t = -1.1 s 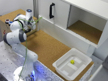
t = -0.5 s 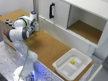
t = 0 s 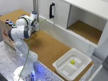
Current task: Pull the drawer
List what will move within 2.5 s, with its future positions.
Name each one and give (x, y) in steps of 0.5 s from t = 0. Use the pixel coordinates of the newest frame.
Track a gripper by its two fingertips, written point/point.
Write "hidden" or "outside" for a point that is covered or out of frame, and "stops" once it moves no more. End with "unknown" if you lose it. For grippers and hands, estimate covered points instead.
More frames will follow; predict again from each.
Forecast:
wooden drawer with black handle: (25, 31) (25, 31) (26, 32) (28, 33) (31, 35) (33, 36)
gripper: (34, 30)/(31, 28) (32, 29)/(31, 29) (34, 30)/(33, 29) (37, 32)/(36, 31) (40, 34)/(40, 33) (43, 36)/(42, 35)

